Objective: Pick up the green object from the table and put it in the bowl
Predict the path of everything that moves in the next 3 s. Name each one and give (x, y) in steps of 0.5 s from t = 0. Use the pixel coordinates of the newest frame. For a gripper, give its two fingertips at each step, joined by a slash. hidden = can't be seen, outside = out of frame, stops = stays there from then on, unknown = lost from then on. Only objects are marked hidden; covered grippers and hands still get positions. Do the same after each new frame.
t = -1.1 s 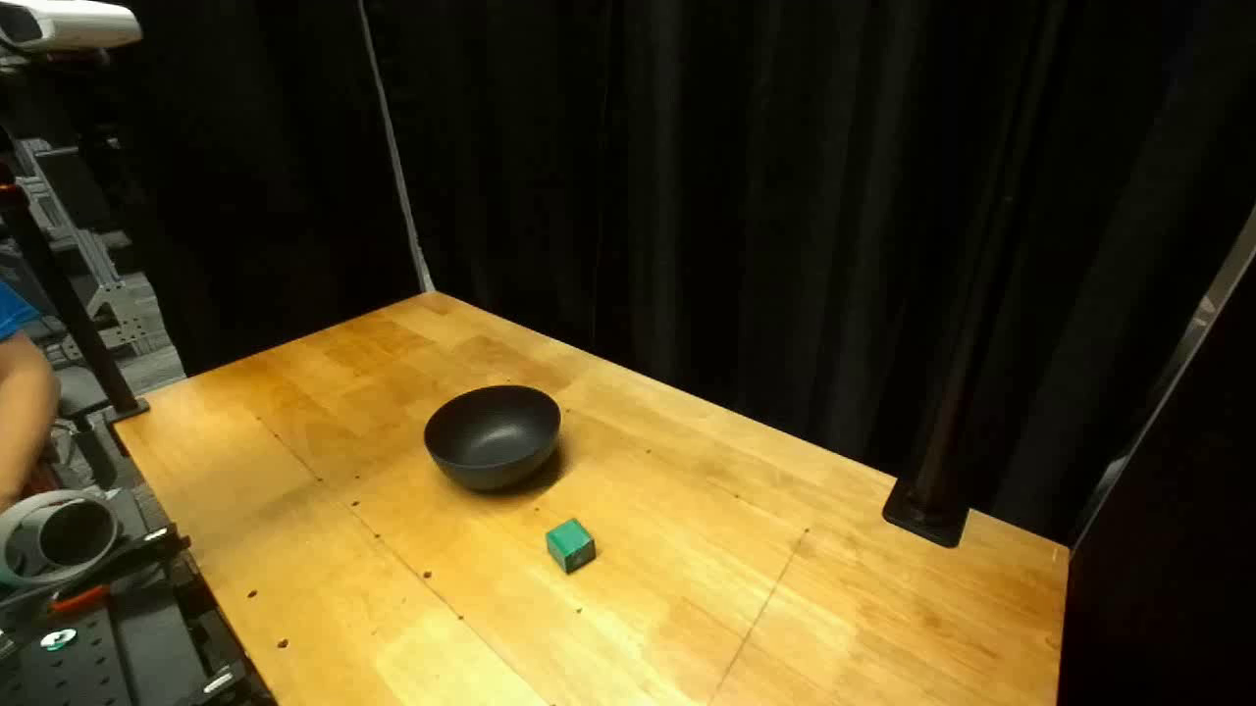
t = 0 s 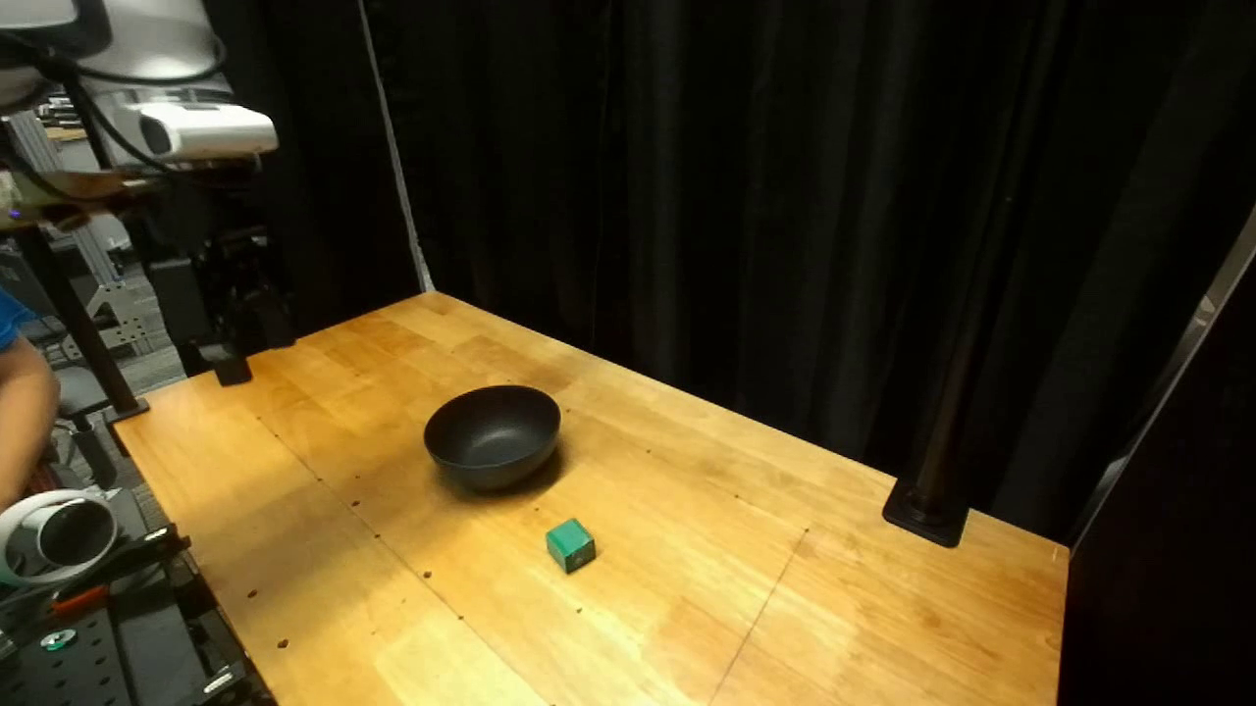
green block: (571, 545) (571, 545) (571, 545) (571, 545) (567, 531) (557, 497) (547, 463)
gripper: (244, 382)/(286, 350) (345, 514)/(407, 459) (433, 551)/(504, 499) (503, 554)/(577, 509) (521, 577)/(591, 539) (549, 573)/(583, 554) (536, 493)/(570, 476)

